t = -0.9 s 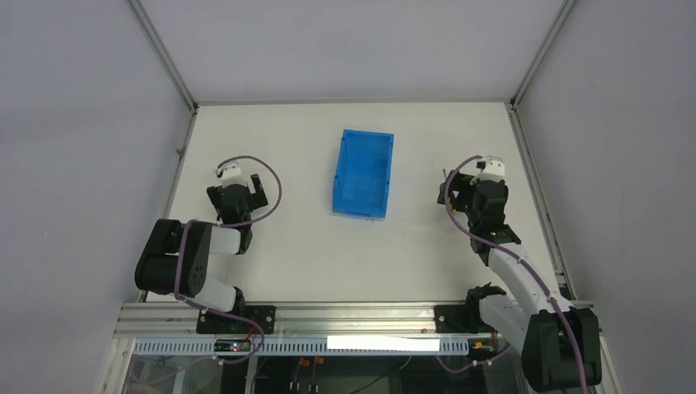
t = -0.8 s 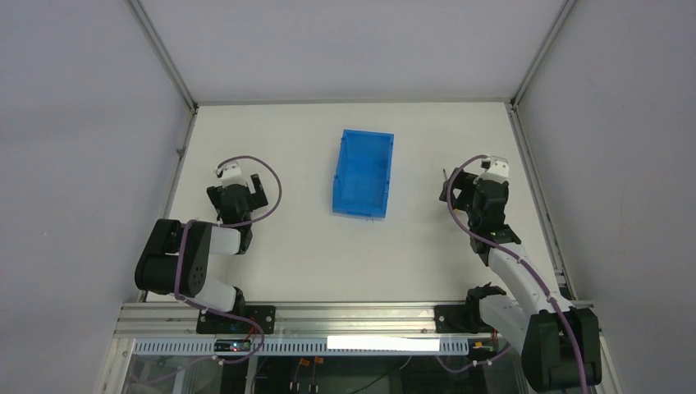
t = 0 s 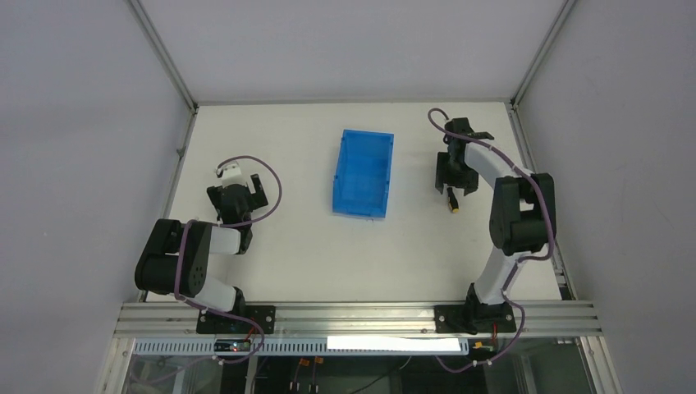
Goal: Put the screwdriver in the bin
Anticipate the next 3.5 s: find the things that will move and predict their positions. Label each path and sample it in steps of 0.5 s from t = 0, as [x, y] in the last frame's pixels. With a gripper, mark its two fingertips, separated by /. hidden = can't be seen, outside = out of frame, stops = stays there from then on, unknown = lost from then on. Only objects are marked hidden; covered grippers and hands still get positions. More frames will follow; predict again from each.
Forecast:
black and yellow screwdriver: [449, 192] [450, 192] [461, 153] [406, 128] [368, 148] [360, 176] stops
right gripper: [439, 192]/[467, 194] [446, 195]/[458, 196] [457, 164]/[466, 164] [403, 146]/[411, 148] [365, 162]/[373, 164] [357, 185]/[366, 186] [347, 185]/[368, 187] [369, 175]/[393, 177]

